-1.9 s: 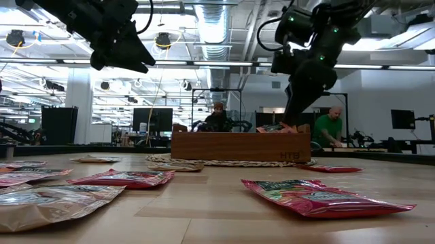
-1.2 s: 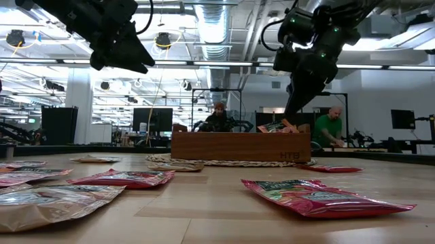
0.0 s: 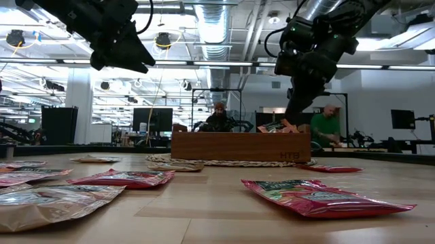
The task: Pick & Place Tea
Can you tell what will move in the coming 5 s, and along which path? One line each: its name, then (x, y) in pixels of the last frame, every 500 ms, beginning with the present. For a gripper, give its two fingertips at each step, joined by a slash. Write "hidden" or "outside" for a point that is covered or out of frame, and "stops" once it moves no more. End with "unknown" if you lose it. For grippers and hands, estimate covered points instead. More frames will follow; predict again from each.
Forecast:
orange peach tea packet: (279, 136) (279, 136) (279, 134) (278, 132) (278, 130) (277, 124) (280, 116) (280, 120) (279, 127) (280, 132) (281, 138)
robot's right gripper: (285, 117)/(284, 119) (285, 116)/(284, 118) (285, 116)/(284, 118) (285, 117)/(285, 117) (284, 114)/(284, 114) (283, 107)/(283, 107) (290, 96)/(290, 96) (289, 102)/(289, 102) (294, 112)/(294, 112) (297, 114)/(297, 114) (303, 116)/(304, 119)

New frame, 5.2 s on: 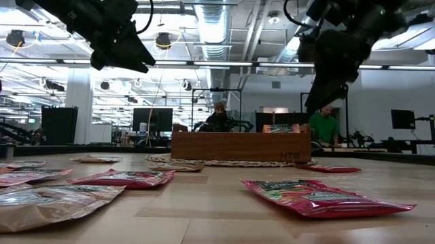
orange peach tea packet: (24, 176) (24, 176) (24, 176) (24, 176) (24, 176) (24, 176) (24, 176) (29, 175) (57, 155) (118, 106) (179, 58)
robot's left gripper: (149, 70)/(154, 64) (145, 67)/(145, 51) (137, 70)/(140, 51) (69, 113)/(63, 97) (54, 145)/(37, 134) (65, 145)/(41, 138) (46, 175)/(17, 175) (44, 184)/(18, 185) (38, 185)/(37, 185) (70, 142)/(70, 142) (175, 59)/(175, 59)
robot's right gripper: (307, 107)/(308, 112) (397, 89)/(391, 94) (414, 85)/(410, 94) (402, 77)/(399, 88) (403, 77)/(399, 87) (403, 76)/(399, 87) (401, 72)/(397, 83) (400, 71)/(396, 82) (400, 70)/(395, 81) (400, 70)/(395, 81) (363, 16)/(358, 30)

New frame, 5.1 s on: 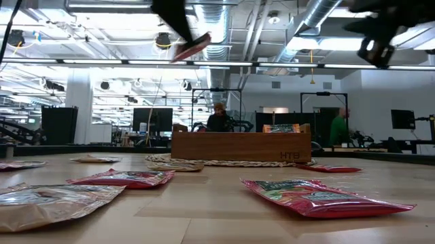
orange peach tea packet: (192, 48) (209, 41) (223, 37) (225, 39) (227, 41) (228, 43) (229, 48) (246, 62) (271, 79) (275, 96) (278, 105)
robot's left gripper: (194, 45)/(194, 45) (226, 28)/(226, 28) (222, 33)/(222, 33) (222, 35)/(222, 35) (223, 35)/(223, 35) (226, 34)/(226, 34) (221, 33)/(222, 34) (194, 36)/(195, 44) (155, 53)/(158, 60) (145, 73)/(152, 69) (131, 66)/(136, 55)
robot's right gripper: (348, 13)/(343, 28) (284, 16)/(281, 32) (244, 18)/(244, 31) (231, 22)/(233, 33) (233, 26)/(233, 34) (233, 29)/(233, 29) (233, 33)/(233, 33) (245, 50)/(245, 50) (282, 57)/(282, 57) (282, 79)/(282, 79) (288, 84)/(288, 84)

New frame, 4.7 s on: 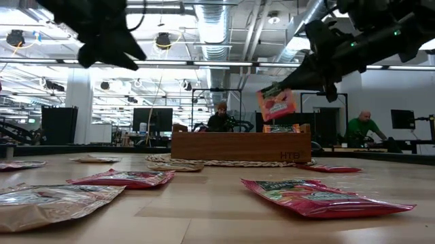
orange peach tea packet: (277, 102) (280, 107) (283, 112) (281, 124) (282, 129) (282, 130) (283, 131) stops
robot's left gripper: (139, 68)/(146, 59) (129, 72)/(134, 62) (128, 73)/(134, 63) (128, 73)/(133, 63) (127, 74)/(132, 63) (127, 74)/(132, 63) (127, 74)/(132, 64) (127, 73)/(130, 64) (127, 73)/(128, 64) stops
robot's right gripper: (280, 87)/(280, 87) (294, 84)/(294, 84) (288, 96)/(288, 96) (286, 112)/(286, 112) (287, 115)/(287, 115) (287, 115)/(287, 115) (288, 115)/(288, 115) (288, 114)/(288, 116) (270, 94)/(271, 95) (298, 64)/(298, 64) (356, 76)/(356, 76)

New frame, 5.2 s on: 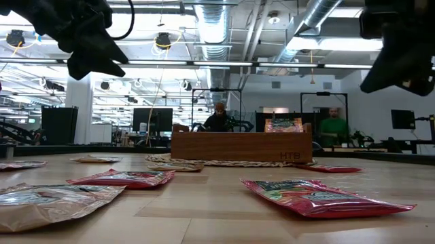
red berry tea packet: (329, 169) (329, 169) (329, 169) (329, 169) (329, 169) (329, 169) (333, 168) (344, 168) (355, 170) (355, 164) (350, 149)
robot's left gripper: (125, 73)/(127, 62) (125, 74)/(128, 62) (124, 83)/(128, 71) (120, 95)/(124, 85) (117, 98)/(121, 89) (114, 101)/(117, 93) stops
robot's right gripper: (364, 90)/(364, 90) (429, 101)/(429, 101) (381, 109)/(381, 109) (354, 113)/(353, 116) (339, 146)/(337, 150) (326, 163)/(326, 167) (335, 175)/(334, 174) (354, 179)/(352, 178) (362, 176)/(362, 176) (369, 173)/(369, 173) (361, 140)/(361, 140)

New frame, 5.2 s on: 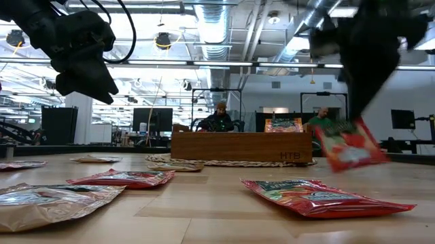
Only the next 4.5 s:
red berry tea packet: (349, 144) (276, 75) (250, 83) (240, 119) (241, 126) (242, 128) (243, 134) (243, 141) stops
robot's right gripper: (353, 120)/(353, 120) (288, 47)/(288, 47) (260, 65)/(260, 65) (247, 103)/(247, 103) (249, 110)/(249, 110) (251, 112)/(251, 112) (254, 113)/(254, 113) (298, 95)/(298, 97) (434, 37)/(430, 46) outside

